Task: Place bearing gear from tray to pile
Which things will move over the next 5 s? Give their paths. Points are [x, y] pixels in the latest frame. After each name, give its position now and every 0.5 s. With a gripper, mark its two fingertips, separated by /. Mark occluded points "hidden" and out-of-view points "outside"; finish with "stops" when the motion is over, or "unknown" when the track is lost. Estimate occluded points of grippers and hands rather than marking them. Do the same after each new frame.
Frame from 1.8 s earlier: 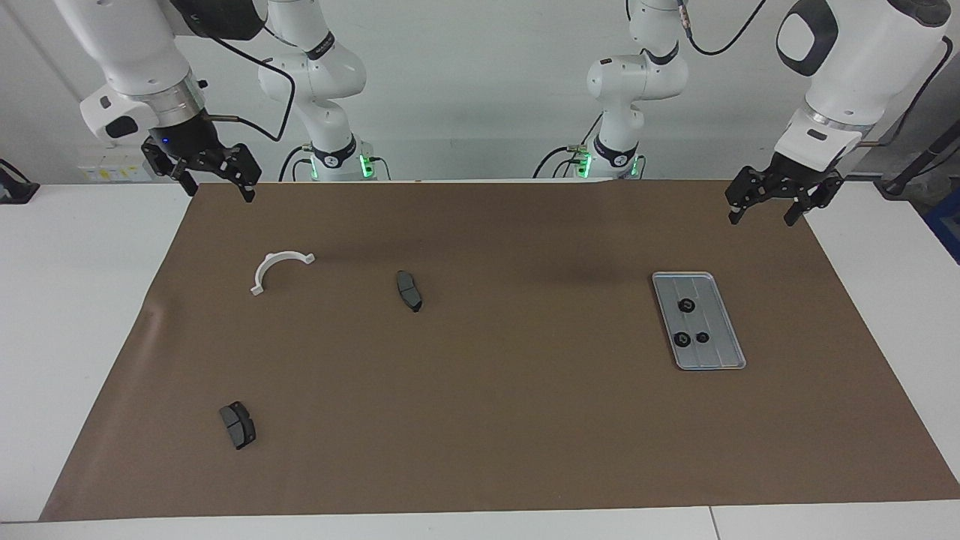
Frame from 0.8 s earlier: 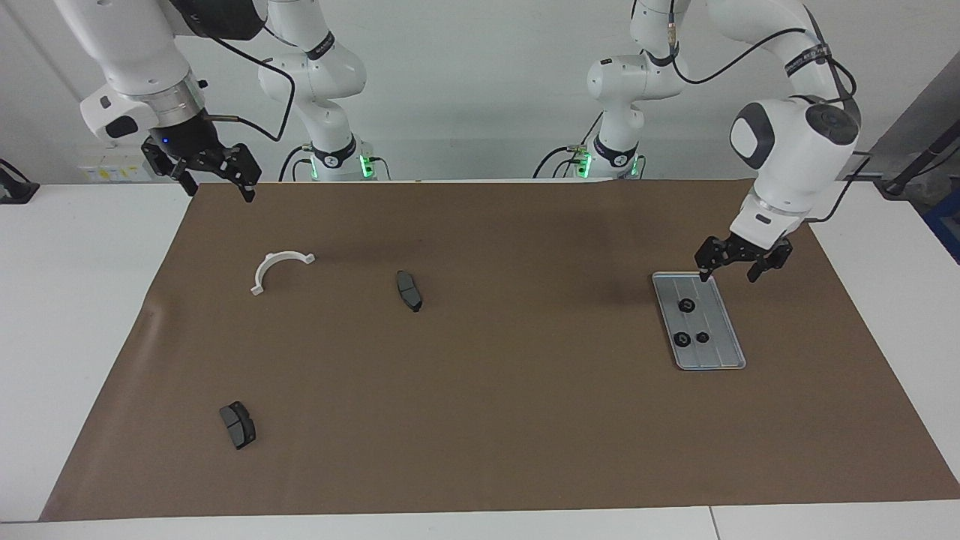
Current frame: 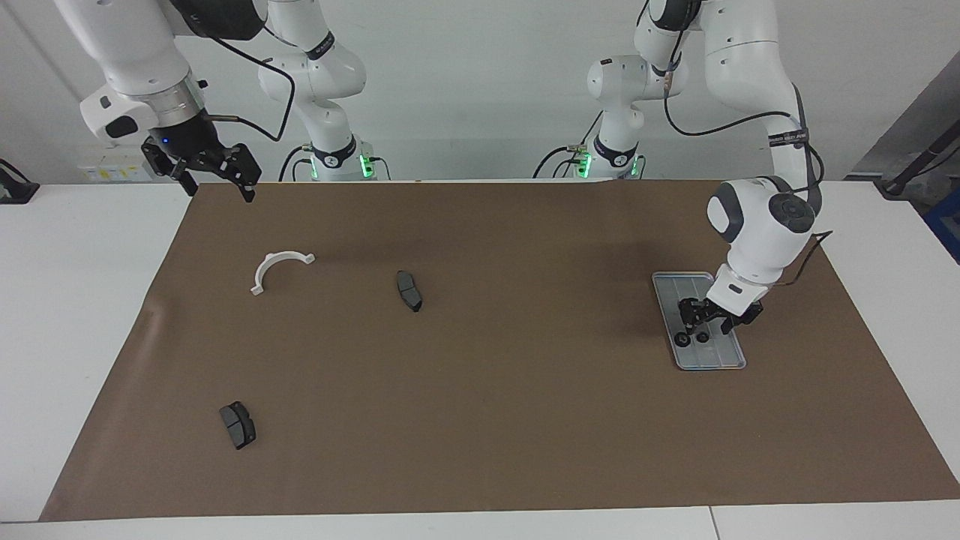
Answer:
small black bearing gear: [702, 337] [702, 337] [702, 337] [702, 337] [701, 338] [675, 341] [572, 326] [517, 320] stops
robot's left gripper: [693, 333]/[726, 332] [698, 336]/[724, 335] [699, 339]/[717, 338] [702, 339]/[713, 338] [707, 340]/[717, 339] [698, 342]/[709, 342] [560, 326]/[571, 325] [499, 313]/[517, 314] [528, 330]/[569, 327] [662, 353]/[697, 343] [677, 346]/[706, 335]
robot's right gripper: [195, 191]/[248, 197] [195, 191]/[248, 197] [195, 191]/[248, 197] [195, 191]/[248, 197] [195, 191]/[248, 197] [195, 191]/[248, 197] [195, 191]/[248, 197] [195, 191]/[248, 197] [195, 191]/[248, 197] [195, 191]/[248, 197] [256, 222]/[309, 224]

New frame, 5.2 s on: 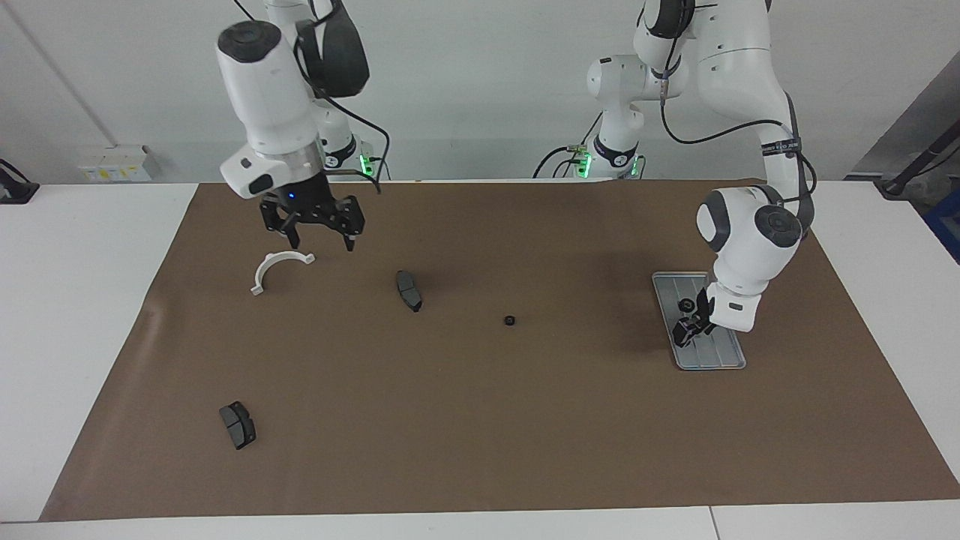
small black bearing gear: [510, 320] [510, 320] [510, 320] [510, 320] [510, 320] [510, 320] [505, 323] [493, 328] [401, 352] [326, 372] [324, 388]
black bearing gear: [681, 339] [681, 339] [681, 339] [681, 339] [683, 339] [693, 340] [675, 339] [644, 338] [553, 331] [508, 326] [505, 326]
robot's left gripper: [684, 345]/[707, 333] [686, 350]/[704, 336] [684, 351]/[698, 338] [684, 348]/[693, 340] [687, 348]/[696, 340] [699, 346]/[709, 337] [682, 345]/[693, 337] [648, 344]/[661, 336] [552, 336]/[567, 333] [504, 330]/[519, 329] [498, 331]/[532, 327]
robot's right gripper: [298, 244]/[349, 247] [403, 290]/[447, 292] [451, 303]/[493, 306] [480, 317]/[520, 317] [488, 317]/[524, 316] [496, 319]/[517, 318] [504, 319]/[513, 319] [492, 324]/[502, 324] [396, 346]/[407, 346] [317, 366]/[328, 365] [322, 387]/[332, 387]

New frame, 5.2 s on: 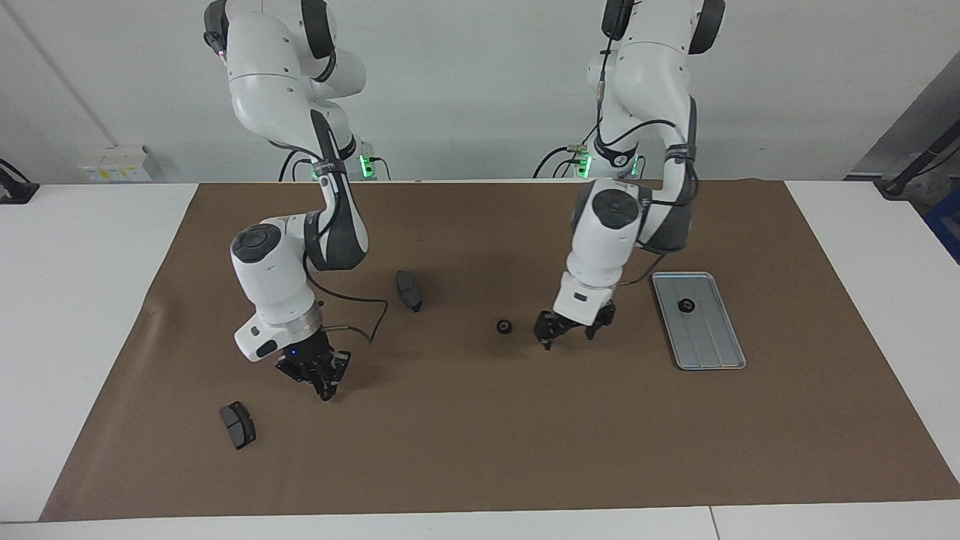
black bearing gear: [504, 326] [504, 326] [504, 326] [504, 326] [504, 326] [504, 326] [504, 326] [503, 326] [489, 329] [401, 335] [312, 348]
black bearing gear: [686, 305] [686, 305] [686, 305] [686, 305] [686, 305] [686, 305] [694, 311] [694, 316] [666, 318] [580, 310] [517, 309]
robot's left gripper: [554, 349]/[593, 339] [679, 342]/[719, 335] [689, 321]/[726, 318] [677, 312]/[708, 310] [678, 310]/[701, 309] [682, 309]/[696, 309] [695, 317]/[709, 316] [698, 320]/[713, 319] [675, 323]/[689, 321] [576, 316]/[591, 314] [503, 314]/[518, 313]
robot's right gripper: [322, 390]/[332, 390] [321, 391]/[332, 391] [309, 385]/[351, 385] [407, 343]/[452, 345] [474, 319]/[515, 323] [481, 321]/[520, 323] [487, 328]/[516, 328] [492, 329]/[511, 329] [487, 331]/[503, 332] [396, 335]/[414, 336] [299, 348]/[317, 348]

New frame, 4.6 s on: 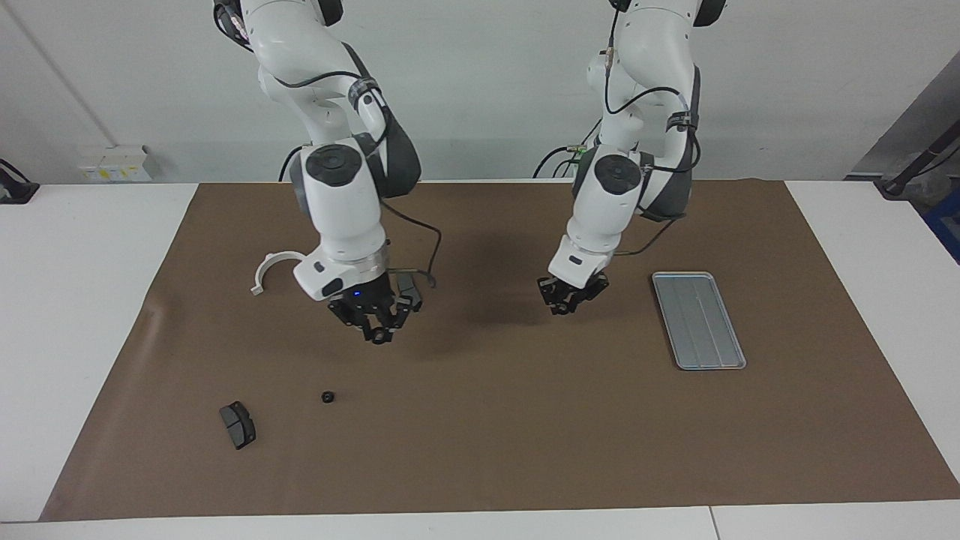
black bearing gear: [379, 336] [295, 351] [275, 356] stops
black bearing gear: [559, 307] [507, 309] [509, 318] [509, 318] [509, 318] [509, 318] [509, 318] [509, 318] [509, 318] [509, 318] [496, 320]
robot's left gripper: [554, 313]/[569, 311] [500, 314]/[515, 313] [514, 323]/[554, 319] [700, 314]/[743, 306] [756, 254]/[804, 248] [737, 241]/[785, 237] stops
robot's right gripper: [368, 337]/[386, 338] [286, 352]/[303, 352] [266, 356]/[282, 355] [268, 363]/[287, 362] [290, 351]/[334, 347] [415, 316]/[460, 317] [484, 310]/[525, 314] [492, 311]/[531, 313] [495, 314]/[525, 315] [501, 316]/[518, 317] [500, 317]/[515, 318]

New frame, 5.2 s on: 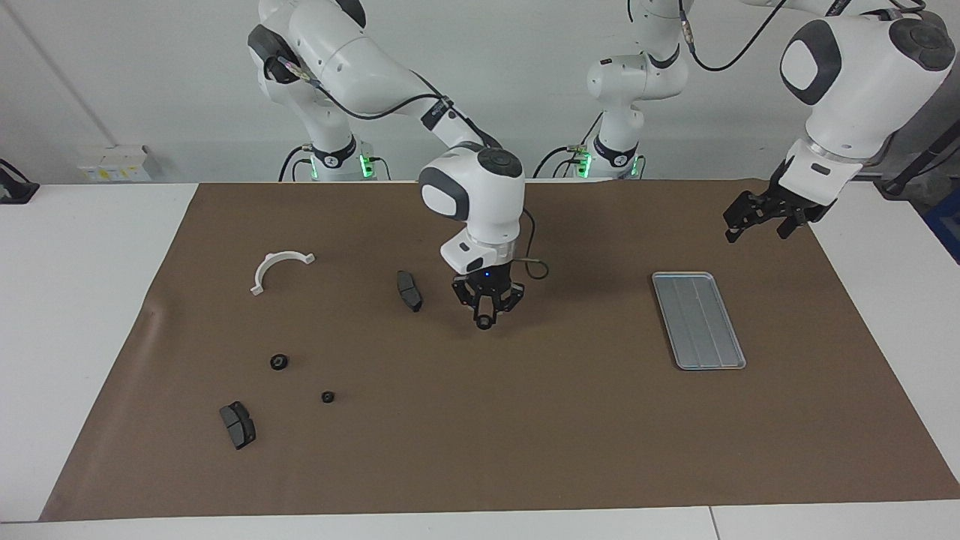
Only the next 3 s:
black bearing gear: [485, 321] [373, 320] [324, 321] stops
robot's right gripper: [478, 318]/[493, 321] [364, 315]/[381, 317] [317, 318]/[333, 318] [311, 318]/[326, 319] [293, 316]/[334, 317] [234, 279]/[283, 283] [185, 209]/[237, 216]

